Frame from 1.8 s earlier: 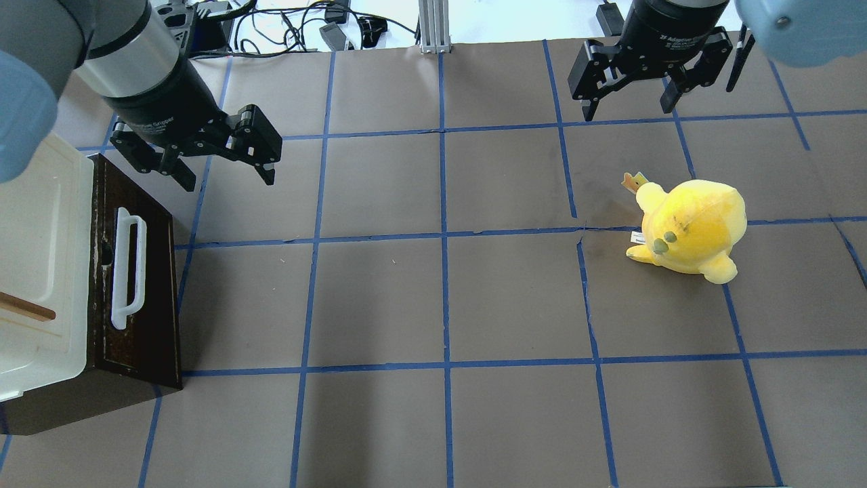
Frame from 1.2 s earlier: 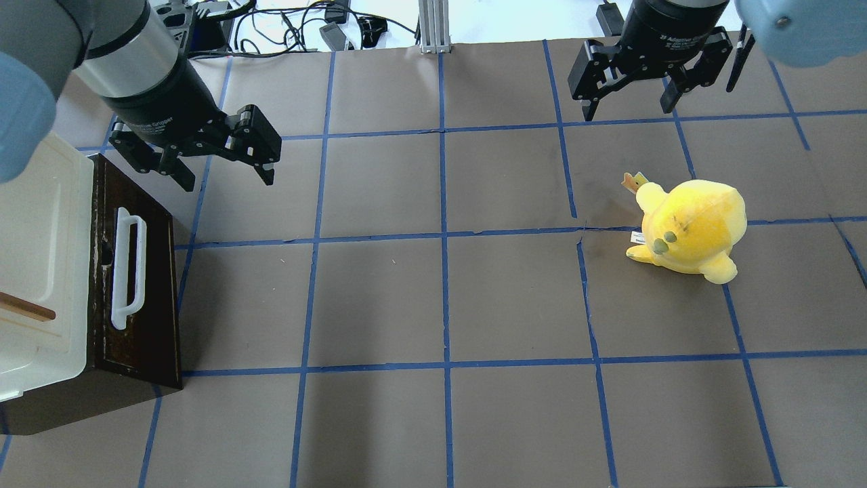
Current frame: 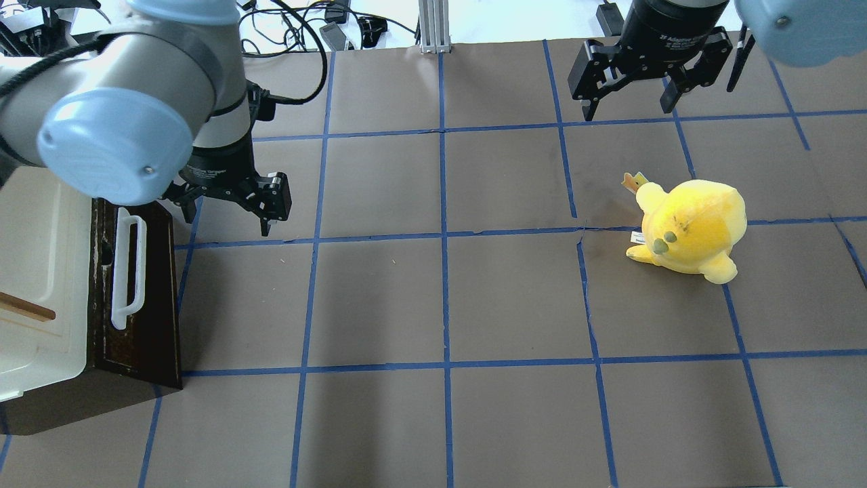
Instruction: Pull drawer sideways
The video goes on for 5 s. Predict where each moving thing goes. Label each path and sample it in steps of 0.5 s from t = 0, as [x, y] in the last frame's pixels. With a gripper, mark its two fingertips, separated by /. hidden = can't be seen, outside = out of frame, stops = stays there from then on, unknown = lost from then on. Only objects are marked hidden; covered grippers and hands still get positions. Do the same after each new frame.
robot's left gripper: [192, 222]/[259, 238] [174, 244]/[231, 271] [158, 244]/[208, 274] [151, 234]/[194, 269] [132, 234]/[175, 269] [120, 237]/[163, 269] [127, 249]/[145, 262] [129, 251]/[141, 259] [132, 247]/[143, 256] [140, 244]/[151, 253] [146, 241]/[157, 250]

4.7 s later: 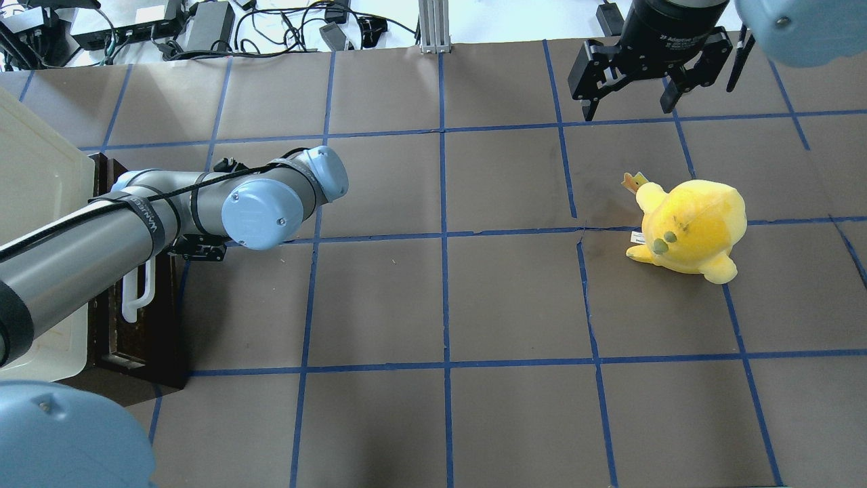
dark wooden drawer with white handle: [125, 264] [129, 263] [132, 263] [134, 263] [137, 263] [139, 262] [141, 262] [143, 261] [145, 260] [148, 260] [152, 259]
robot's left gripper: [141, 243]/[153, 252] [149, 240]/[160, 249] [155, 239]/[166, 248] [162, 239]/[173, 248] [167, 239]/[178, 248] [172, 236]/[184, 246] [174, 234]/[186, 245] [177, 233]/[189, 243] [183, 230]/[195, 241] [188, 230]/[200, 241] [196, 229]/[208, 240]

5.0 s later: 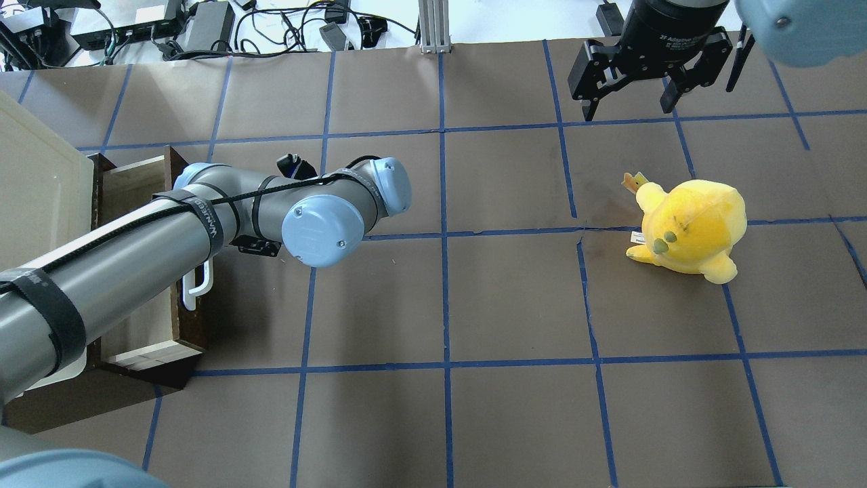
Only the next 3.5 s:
robot's left gripper: [196, 229]/[208, 240] [194, 225]/[213, 243] [192, 210]/[235, 244] [204, 196]/[262, 225] [202, 191]/[273, 207] [190, 187]/[261, 183] [193, 179]/[263, 169] [181, 176]/[252, 168]

